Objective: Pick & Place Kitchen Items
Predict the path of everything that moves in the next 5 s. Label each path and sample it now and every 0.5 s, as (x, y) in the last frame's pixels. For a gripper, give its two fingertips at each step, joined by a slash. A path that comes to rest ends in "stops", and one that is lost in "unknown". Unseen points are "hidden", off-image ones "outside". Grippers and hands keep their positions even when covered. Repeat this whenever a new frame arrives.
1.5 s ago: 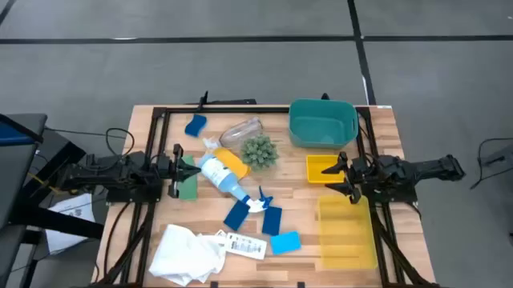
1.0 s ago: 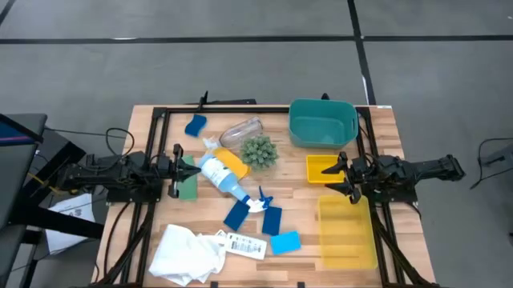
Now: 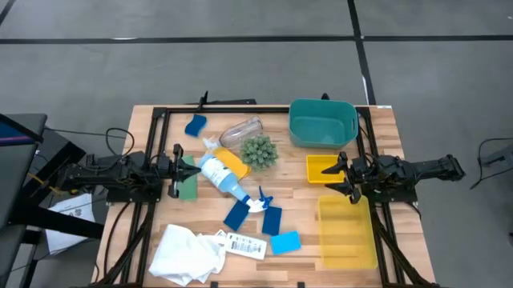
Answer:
robot's left gripper: (201, 170)/(201, 170) (201, 170)/(201, 170) (199, 167)/(199, 168) (185, 157)/(185, 158) (178, 152)/(178, 157) (192, 135)/(195, 158) (210, 137)/(216, 157) (189, 159)/(193, 176) (183, 167)/(189, 181) (186, 172)/(189, 187) (186, 174)/(189, 188)
robot's right gripper: (324, 184)/(321, 173) (324, 184)/(321, 172) (329, 178)/(326, 165) (332, 178)/(327, 165) (345, 166)/(342, 151) (356, 156)/(354, 141) (351, 164)/(346, 150) (357, 172)/(351, 156) stops

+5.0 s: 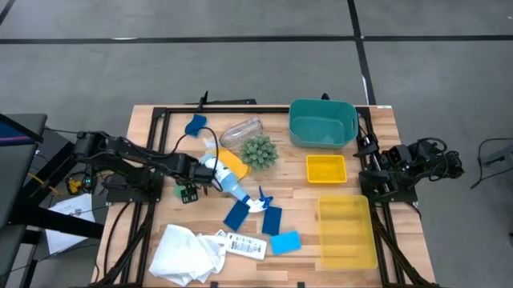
green cloth: (185, 178) (185, 179) (184, 180) (184, 182) (182, 186) (184, 192) (197, 201) (218, 212) (239, 222) (247, 173) (258, 157)
robot's left gripper: (186, 174)/(189, 188) (186, 178)/(188, 192) (191, 185)/(192, 193) (189, 190)/(190, 193) (189, 196)/(189, 196) (191, 197)/(191, 197) (194, 209)/(194, 209) (207, 227)/(207, 227) (223, 225)/(223, 225) (229, 178)/(229, 178) (251, 169)/(251, 169)
robot's right gripper: (359, 172)/(353, 156) (359, 172)/(353, 157) (360, 172)/(353, 156) (360, 172)/(353, 156) (360, 172)/(353, 156) (360, 172)/(353, 156) (360, 172)/(353, 156) (360, 172)/(353, 156) (359, 172)/(353, 156) (352, 168)/(347, 152) (329, 172)/(326, 156)

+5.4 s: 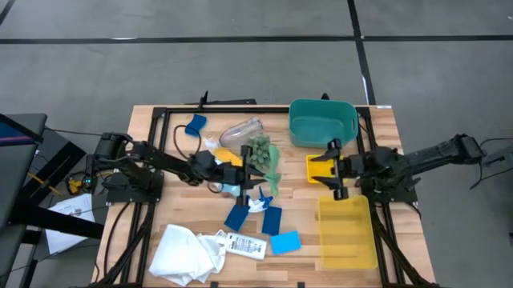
green cloth: (272, 169) (271, 178) (271, 187) (270, 191) (270, 189) (267, 178) (278, 156) (297, 135) (314, 125) (328, 122) (337, 121)
robot's left gripper: (273, 179)/(273, 179) (277, 189)/(277, 189) (275, 193)/(275, 194) (276, 190)/(276, 191) (277, 190)/(276, 191) (275, 188)/(274, 189) (255, 179)/(254, 184) (249, 177)/(248, 182) stops
robot's right gripper: (311, 177)/(309, 161) (287, 189)/(284, 173) (274, 194)/(271, 179) (272, 201)/(269, 185) (270, 194)/(269, 184) (269, 180)/(269, 179) (280, 156)/(280, 156) (301, 134)/(301, 133) (316, 123)/(316, 123) (328, 122)/(328, 122) (339, 120)/(339, 120)

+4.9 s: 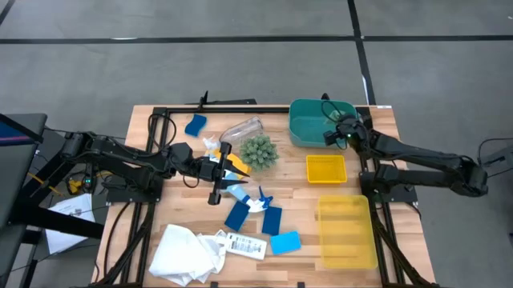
green cloth: (337, 121) (339, 122) (339, 122) (339, 122) (338, 123) (337, 125) (335, 126) (333, 128) stops
robot's left gripper: (250, 177)/(248, 182) (250, 177)/(248, 182) (250, 177)/(248, 182) (250, 177)/(248, 182) (250, 177)/(249, 182) (250, 177)/(249, 182) (250, 177)/(249, 182) (250, 177)/(249, 182) (250, 177)/(249, 182) (250, 177)/(249, 182) (249, 151)/(250, 155)
robot's right gripper: (338, 120)/(339, 120) (342, 121)/(342, 121) (341, 121)/(342, 121) (341, 121)/(342, 121) (337, 123)/(343, 121) (334, 123)/(345, 119) (333, 123)/(345, 118) (326, 123)/(341, 117) (329, 123)/(345, 117) (329, 123)/(345, 117) (321, 130)/(334, 121)

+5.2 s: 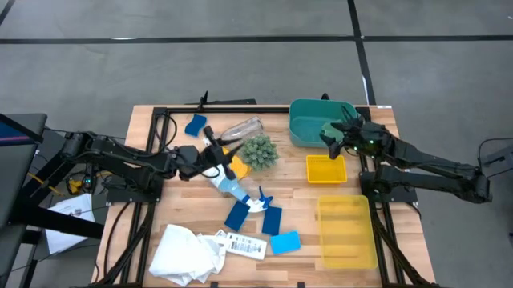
robot's left gripper: (242, 138)/(244, 142) (226, 124)/(229, 127) (203, 113)/(207, 115) (190, 118)/(193, 119) (187, 125)/(190, 126) (189, 131)/(192, 133) (193, 131)/(199, 135) (193, 131)/(198, 134) (195, 132)/(196, 133) (194, 130)/(194, 130) (193, 135)/(195, 137)

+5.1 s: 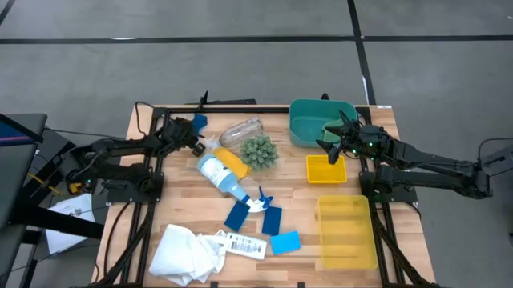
robot's left gripper: (195, 133)/(198, 136) (196, 135)/(200, 140) (193, 131)/(198, 136) (190, 130)/(194, 133) (191, 131)/(192, 131) (192, 129)/(193, 131) (189, 129)/(196, 133) (189, 129)/(194, 132) (191, 131)/(192, 131) (189, 128)/(190, 128) (195, 129)/(195, 129)

